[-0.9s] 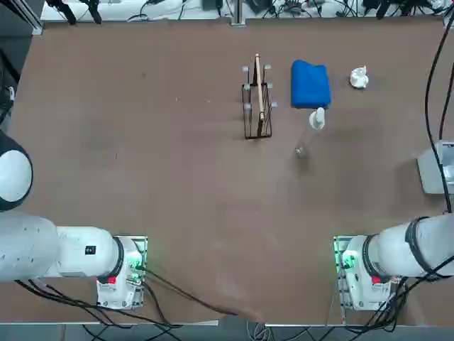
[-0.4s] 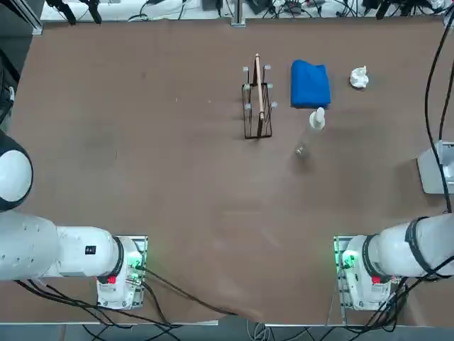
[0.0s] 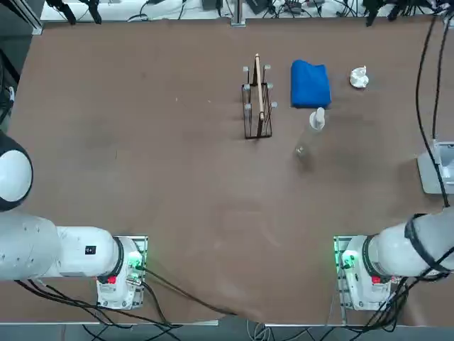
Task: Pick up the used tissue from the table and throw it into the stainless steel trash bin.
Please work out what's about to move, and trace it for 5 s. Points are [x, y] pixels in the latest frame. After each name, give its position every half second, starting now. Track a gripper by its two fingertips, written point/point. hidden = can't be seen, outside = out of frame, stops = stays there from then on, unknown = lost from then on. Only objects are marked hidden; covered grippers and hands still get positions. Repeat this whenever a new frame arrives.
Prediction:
crumpled white tissue: [359, 77] [359, 77] [359, 77] [359, 77] [359, 78] [359, 78] [372, 70] [389, 58] hidden hidden hidden
right gripper: [368, 26]/[391, 21] [360, 43]/[377, 31] [360, 61]/[372, 48] [359, 73]/[367, 59] [358, 81]/[364, 68] [356, 85]/[361, 74] [368, 76]/[374, 66] [385, 63]/[392, 53] outside outside outside

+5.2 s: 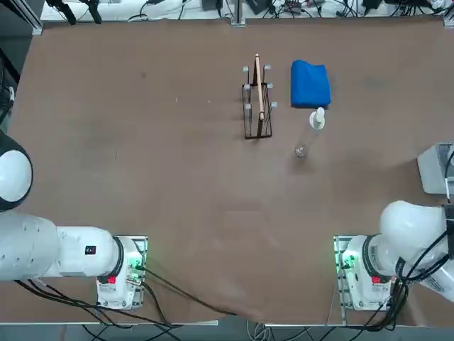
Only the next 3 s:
right gripper: outside outside outside [415, 30]/[438, 21] [403, 22]/[427, 17] [391, 15]/[416, 12] [384, 11]/[410, 10]

